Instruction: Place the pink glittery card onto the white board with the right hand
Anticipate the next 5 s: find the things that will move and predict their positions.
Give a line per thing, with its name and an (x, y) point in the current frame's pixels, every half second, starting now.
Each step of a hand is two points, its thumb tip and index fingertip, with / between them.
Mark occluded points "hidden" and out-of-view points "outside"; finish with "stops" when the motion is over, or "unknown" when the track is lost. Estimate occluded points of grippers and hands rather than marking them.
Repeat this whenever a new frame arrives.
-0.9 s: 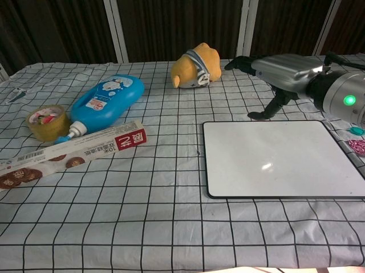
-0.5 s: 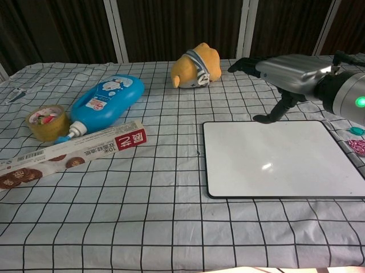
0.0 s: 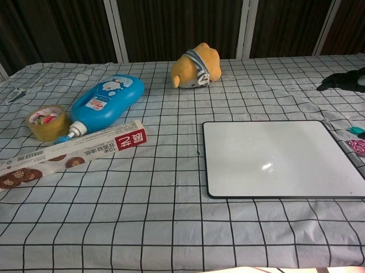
pink glittery card: (363, 148) (363, 148) (363, 148) (363, 148) (362, 147) (318, 127) (269, 145) stops
right robot hand: (358, 135)/(317, 89) outside (364, 154)/(363, 136) (364, 156)/(363, 139) (363, 154)/(362, 137) (330, 136)/(315, 119) (288, 150)/(270, 130) (325, 137)/(306, 115) (363, 138)/(352, 123) (361, 141)/(352, 129) (363, 142)/(358, 131)

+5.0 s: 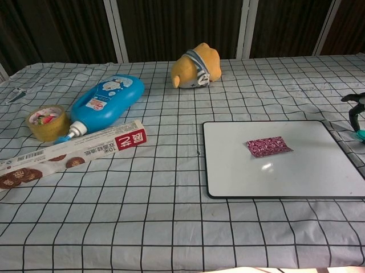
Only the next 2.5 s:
round teal magnet: (363, 135) (336, 125) (272, 134) (267, 145) stops
right robot hand: (363, 142)/(358, 131) (335, 133)/(330, 122) (271, 141)/(266, 130) (269, 151)/(261, 138) (288, 137)/(265, 106) outside

